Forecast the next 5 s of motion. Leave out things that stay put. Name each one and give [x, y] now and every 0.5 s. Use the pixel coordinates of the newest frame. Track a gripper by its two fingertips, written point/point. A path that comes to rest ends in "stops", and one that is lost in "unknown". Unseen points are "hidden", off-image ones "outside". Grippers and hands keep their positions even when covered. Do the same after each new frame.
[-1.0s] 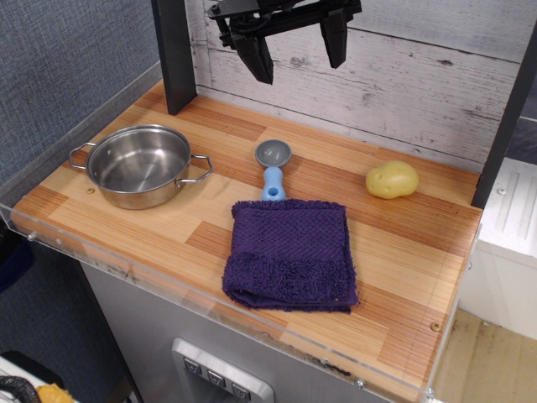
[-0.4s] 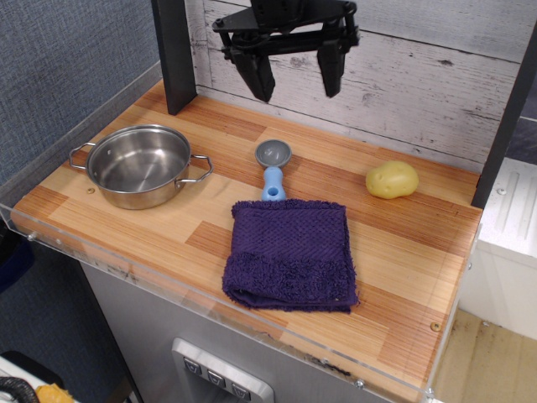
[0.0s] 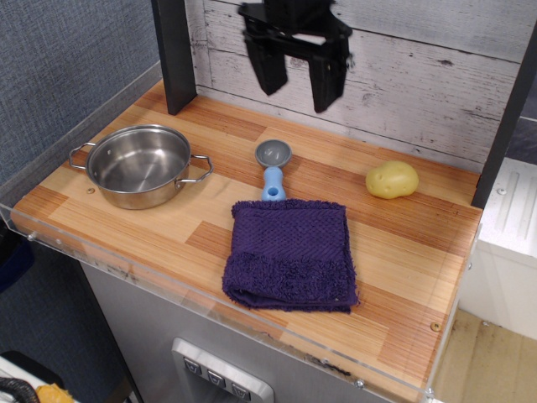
yellow potato: [392, 180] [392, 180] [392, 180] [392, 180] [393, 178] [399, 174] [410, 152] [377, 144] [319, 160] [295, 195] [288, 219]
black robot gripper: [274, 92]/[323, 111] [337, 107]/[367, 142] [366, 130]/[391, 168] [369, 161]/[394, 198] [376, 177]/[400, 209] [386, 171]/[407, 202] [396, 148]/[418, 182] [365, 139]/[388, 176] [309, 156]/[334, 197] [282, 190]/[306, 231] [276, 214]/[299, 253]

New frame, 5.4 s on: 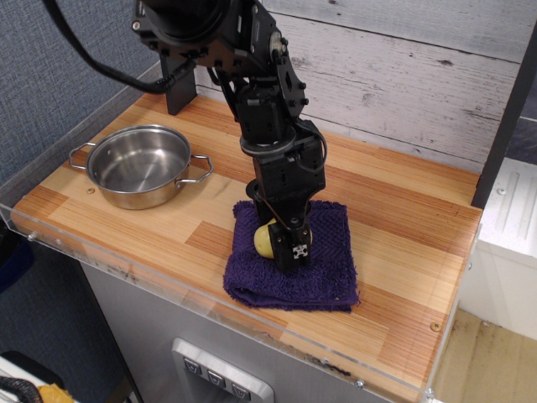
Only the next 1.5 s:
black robot gripper: [271, 234]/[293, 270] [276, 193]/[301, 229] [280, 153]/[308, 188] [284, 120]/[315, 155]

